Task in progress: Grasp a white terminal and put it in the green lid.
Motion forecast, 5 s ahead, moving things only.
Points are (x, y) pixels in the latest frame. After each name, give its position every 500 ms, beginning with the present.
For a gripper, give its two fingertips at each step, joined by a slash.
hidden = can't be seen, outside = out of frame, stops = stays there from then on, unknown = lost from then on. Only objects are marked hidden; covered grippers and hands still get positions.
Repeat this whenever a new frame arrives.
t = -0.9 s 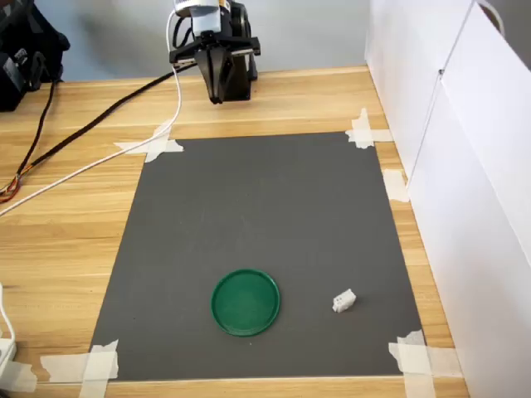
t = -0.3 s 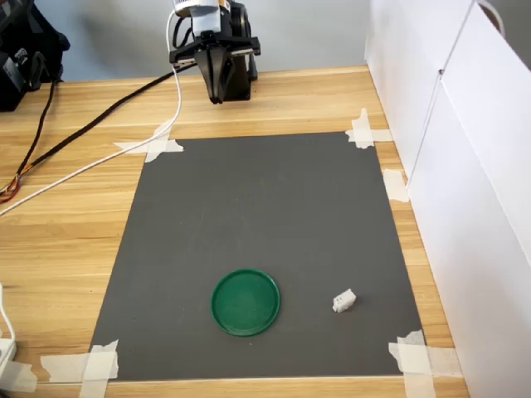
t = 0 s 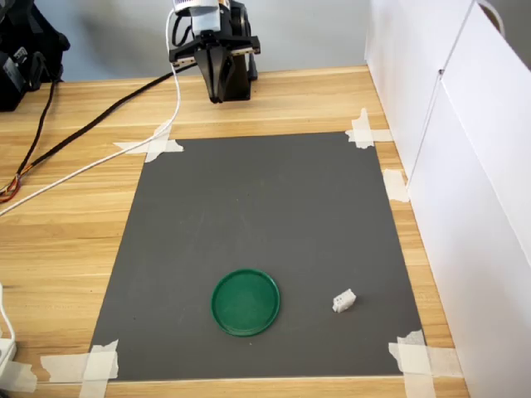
gripper: (218, 101)/(218, 101) (209, 87)/(209, 87) (204, 133)/(204, 133) (209, 177)/(209, 177) (274, 200)/(274, 200) (299, 214)/(278, 235) (337, 194)/(306, 242) (369, 221)/(331, 269) (359, 255)/(323, 300) (362, 271)/(327, 315) (366, 284)/(332, 328)

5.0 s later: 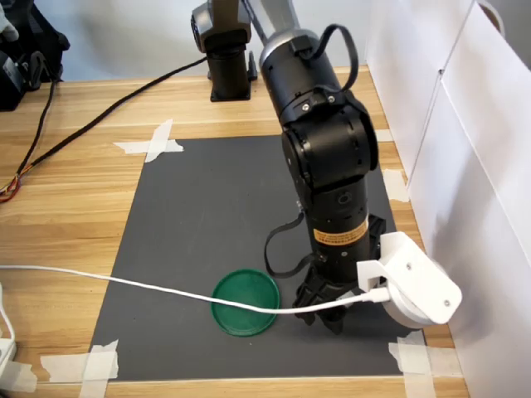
white terminal block: (344, 300) hidden hidden hidden hidden (241, 281) (237, 287) (234, 292) stops
gripper: (366, 284)/(332, 328) (363, 285)/(329, 326) (354, 294)/(337, 312) (350, 284)/(331, 304) (268, 278)/(246, 296) (251, 271)/(234, 289) (245, 280)/(228, 299) (251, 283)/(223, 310) (200, 194)/(195, 196) (115, 7)/(115, 7) (189, 44)/(189, 44)

